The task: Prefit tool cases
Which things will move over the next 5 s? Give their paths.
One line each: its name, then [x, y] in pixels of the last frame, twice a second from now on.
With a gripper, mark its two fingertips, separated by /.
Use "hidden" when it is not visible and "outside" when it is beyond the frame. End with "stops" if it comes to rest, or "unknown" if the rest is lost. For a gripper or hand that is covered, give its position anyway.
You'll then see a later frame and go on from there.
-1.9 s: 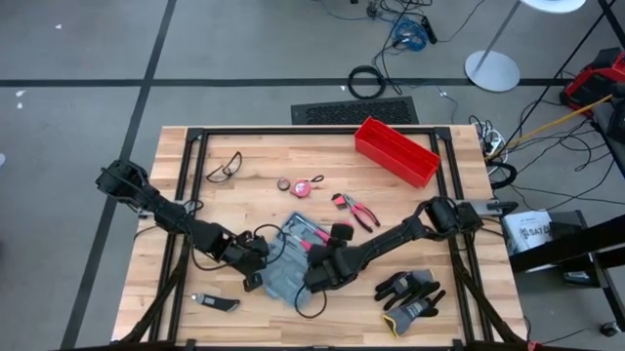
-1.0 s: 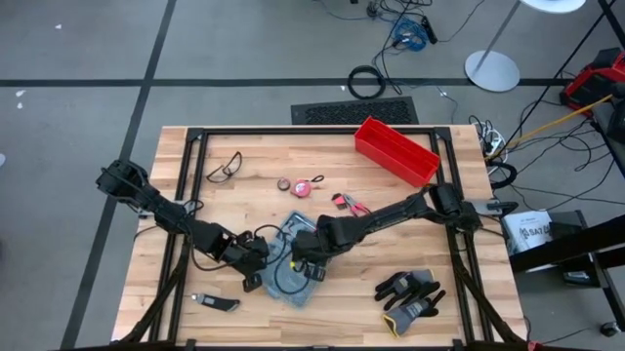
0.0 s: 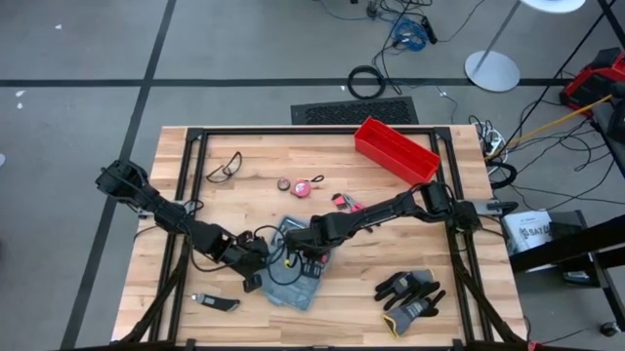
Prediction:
blue-grey plastic tool case: [296, 263] [294, 262] [293, 260] [293, 259] [291, 257] [290, 255] [289, 254] [292, 252] [296, 248] stops
pink-handled hammer: [299, 245] [297, 244] [295, 241] [295, 240] [293, 239] [291, 237] [291, 237] [293, 235] [297, 231] stops
small pink bit holder: [321, 257] hidden [318, 249] [318, 249] hidden hidden hidden hidden [320, 232] stops
robot's left gripper: [265, 267]/[265, 267] [266, 268]/[266, 268] [265, 270]/[265, 270] [266, 270]/[266, 270] [265, 272]/[265, 272] [265, 272]/[265, 272] [266, 271]/[266, 271] [265, 271]/[265, 271] [265, 262]/[265, 262] [277, 259]/[277, 259] [281, 262]/[281, 262]
robot's right gripper: [310, 254]/[310, 254] [306, 256]/[307, 250] [306, 250]/[305, 241] [307, 250]/[307, 250] [302, 247]/[301, 241] [299, 243]/[297, 234] [300, 243]/[299, 243] [303, 242]/[301, 236] [310, 217]/[310, 217] [309, 228]/[309, 228] [301, 228]/[301, 228]

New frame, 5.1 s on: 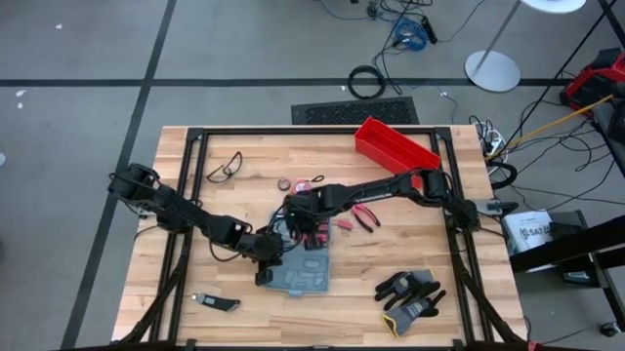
blue-grey plastic tool case: [299, 252] [294, 268] [293, 271] [296, 267] [298, 263] stops
pink-handled hammer: [300, 234] [302, 251] [298, 256] [290, 259] [291, 259] [291, 259] [291, 259] [290, 258] [291, 253] [309, 230] [351, 203]
pink-handled bit screwdriver: [305, 225] [315, 241] [319, 243] [323, 239] stops
small pink bit holder: [320, 237] [324, 257] [325, 260] [329, 255] stops
robot's left gripper: [281, 262]/[281, 262] [278, 263]/[278, 263] [278, 264]/[278, 264] [282, 262]/[282, 262] [284, 257]/[284, 258] [274, 241]/[274, 241] [269, 233]/[269, 233] stops
robot's right gripper: [300, 230]/[300, 230] [306, 258]/[306, 258] [296, 257]/[296, 257] [293, 256]/[293, 256] [303, 240]/[303, 240] [299, 247]/[299, 246] [293, 263]/[286, 253] [290, 268]/[283, 259] [287, 261]/[285, 257] [300, 238]/[298, 234] [350, 200]/[351, 196]

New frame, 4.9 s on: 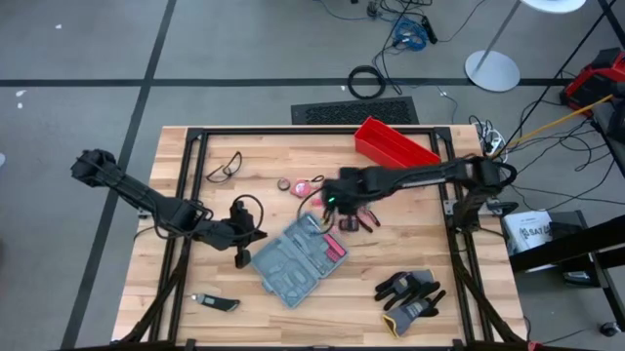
pink-handled hammer: [343, 203] [383, 205] stops
robot's left gripper: [267, 235]/[267, 235] [267, 232]/[267, 232] [268, 232]/[268, 232] [291, 227]/[291, 227] [296, 237]/[296, 237] stops
robot's right gripper: [340, 206]/[340, 201] [380, 205]/[383, 202] [377, 210]/[386, 200] [344, 217]/[349, 207] [320, 236]/[322, 226] [312, 219]/[315, 210] [307, 223]/[310, 215] [311, 214]/[311, 214] [310, 221]/[310, 217] [313, 220]/[315, 214] [319, 214]/[319, 213]

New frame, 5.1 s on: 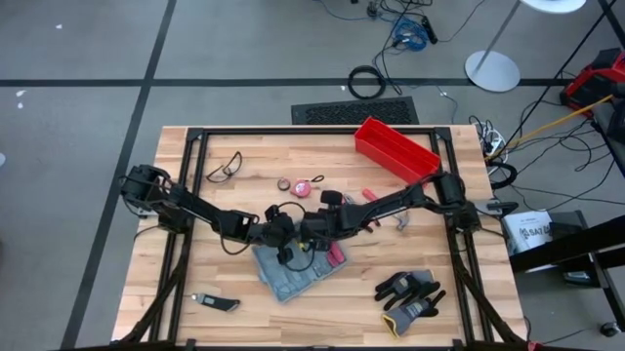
blue-grey plastic tool case: [299, 257] [300, 260] [300, 260] [300, 260] [301, 260] [300, 261] [297, 263] [300, 265] [308, 264] stops
pink-handled bit screwdriver: [329, 239] [331, 246] [331, 246] [331, 244] [331, 243] [331, 245] [330, 250] [330, 252] hidden hidden hidden
robot's left gripper: [295, 238]/[295, 238] [297, 241]/[297, 241] [297, 241]/[297, 241] [297, 240]/[297, 241] [297, 241]/[297, 241] [297, 241]/[297, 241] [296, 244]/[296, 244] [296, 244]/[296, 244] [302, 245]/[302, 245] [302, 247]/[302, 247] [299, 253]/[299, 253]
robot's right gripper: [320, 214]/[320, 214] [325, 234]/[325, 232] [331, 249]/[332, 244] [320, 231]/[323, 222] [321, 227]/[325, 219] [322, 222]/[322, 221] [324, 237]/[324, 237] [327, 254]/[327, 254] [340, 244]/[340, 244] [351, 229]/[351, 229] [341, 244]/[341, 244]

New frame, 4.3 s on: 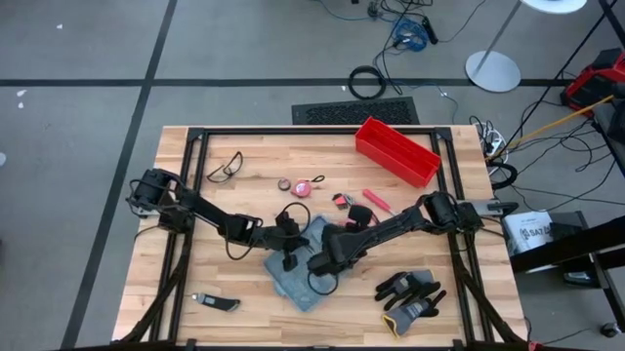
robot's right gripper: [355, 228]/[355, 228] [349, 227]/[349, 227] [336, 261]/[337, 257] [337, 273]/[340, 265] [336, 277]/[339, 270] [335, 262]/[336, 261] [340, 252]/[340, 252] [331, 264]/[335, 256] [331, 267]/[333, 263] [347, 249]/[348, 247] [361, 260]/[365, 256]

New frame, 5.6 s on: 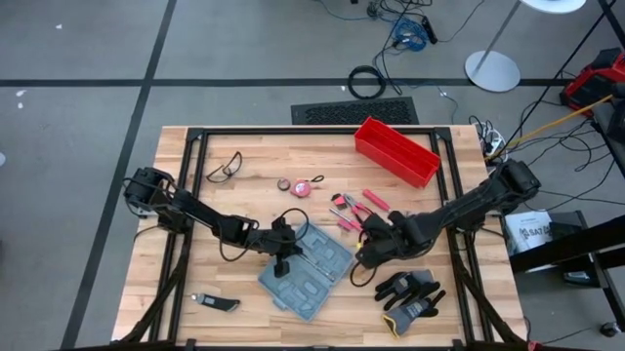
blue-grey plastic tool case: [306, 271] [300, 278] [300, 276] [301, 274] [301, 273] [301, 273] [305, 278] [301, 270] [302, 268] [300, 263] [297, 260]
robot's left gripper: [297, 254]/[297, 254] [296, 259]/[296, 259] [297, 255]/[297, 255] [301, 249]/[301, 249] [291, 243]/[291, 243] [285, 259]/[285, 259] [293, 262]/[293, 262] [294, 251]/[294, 251] [294, 248]/[294, 248] stops
robot's right gripper: [364, 240]/[368, 235] [338, 259]/[338, 257] [331, 283]/[331, 275] [326, 288]/[326, 281] [324, 278]/[323, 271] [320, 268]/[320, 261] [315, 278]/[315, 271] [312, 273]/[311, 265] [314, 271]/[310, 263] [311, 271]/[307, 265] [301, 267]/[300, 264]

